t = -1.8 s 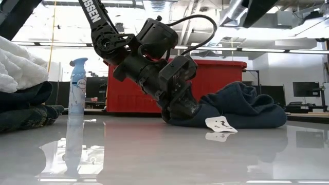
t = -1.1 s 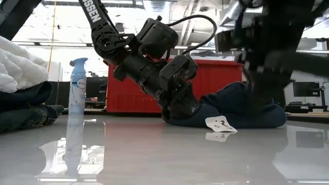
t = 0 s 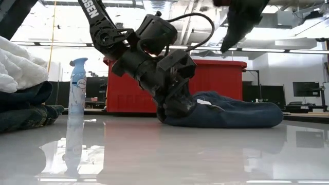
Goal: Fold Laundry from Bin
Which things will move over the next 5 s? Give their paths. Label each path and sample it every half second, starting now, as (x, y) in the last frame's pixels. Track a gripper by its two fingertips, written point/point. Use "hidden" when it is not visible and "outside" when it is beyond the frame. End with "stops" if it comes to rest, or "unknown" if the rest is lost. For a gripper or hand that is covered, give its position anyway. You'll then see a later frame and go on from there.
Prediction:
navy blue garment: (224, 112) (207, 112) (206, 112) (207, 115) (208, 115) (208, 115) (208, 115) (208, 115) (208, 115) (208, 115) (220, 115)
robot's left gripper: (210, 115)/(210, 115) (178, 113)/(180, 111) (184, 86)/(187, 82) (205, 100)/(205, 100) (198, 111)/(198, 110) (206, 92)/(207, 90) (196, 90)/(201, 80) (189, 96)/(195, 89) (187, 99)/(194, 92) (172, 121)/(180, 117) (172, 123)/(182, 115)
robot's right gripper: (221, 56)/(221, 56) (228, 49)/(228, 49) (219, 82)/(219, 82) (226, 107)/(226, 107) (223, 103)/(225, 103) (237, 74)/(245, 84) (243, 95)/(259, 104) (232, 110)/(249, 121) (231, 95)/(247, 107) (223, 87)/(236, 99) (242, 102)/(258, 111)

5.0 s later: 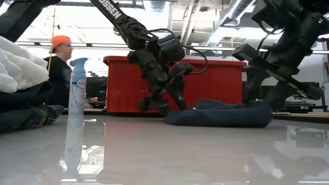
navy blue garment: (220, 115) (221, 115) (223, 115) (225, 115) (214, 115) (197, 106) (179, 95) (151, 86) (96, 65) (56, 44) (35, 23)
robot's left gripper: (172, 123)/(182, 115) (172, 114)/(183, 104) (174, 113)/(184, 105) (174, 114)/(185, 105) (176, 113)/(186, 104) (166, 97)/(174, 88) (158, 26)/(161, 17) (123, 1)/outside (108, 1)/outside outside outside
robot's right gripper: (242, 102)/(258, 111) (252, 109)/(268, 116) (250, 111)/(265, 118) (248, 117)/(263, 123) (250, 136)/(260, 139) (245, 130)/(246, 130) (208, 85)/(209, 86) (164, 58)/(165, 59) (117, 33)/(118, 34) (76, 5)/(76, 6) outside

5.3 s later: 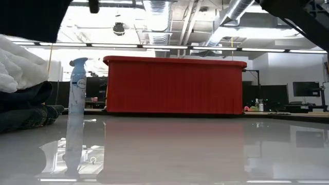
navy blue garment: (27, 10) (16, 10) (6, 9) (2, 10) (2, 10) (3, 15) (5, 22) (7, 29) (8, 32) (9, 34) (11, 37)
robot's left gripper: outside outside outside outside (97, 1)/outside (93, 1)/outside outside outside outside outside outside
robot's right gripper: outside outside outside outside outside outside outside outside outside outside (20, 14)/(29, 28)

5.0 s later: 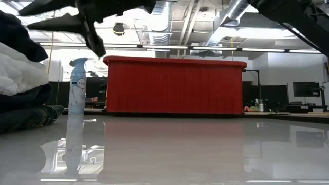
navy blue garment: (11, 37) (12, 41) (13, 45) (13, 51) (13, 47) (14, 43) (14, 41) (14, 41) (14, 41) (9, 36) (7, 31)
robot's right gripper: (20, 14)/(29, 28) outside outside outside outside outside outside outside outside outside outside

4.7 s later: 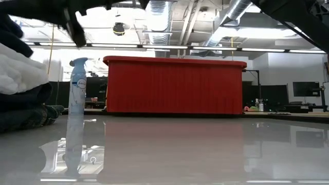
navy blue garment: (6, 33) (8, 29) (10, 22) (11, 22) (14, 23) (8, 28) (2, 32) (2, 37) (4, 41) hidden (1, 40)

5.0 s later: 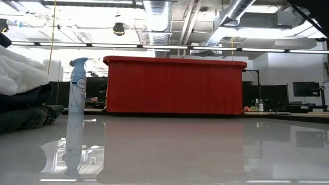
navy blue garment: (1, 40) (1, 40) (1, 40) (1, 42) (1, 43) (1, 43) (2, 43) (2, 43) (2, 47) (3, 52) (4, 52)

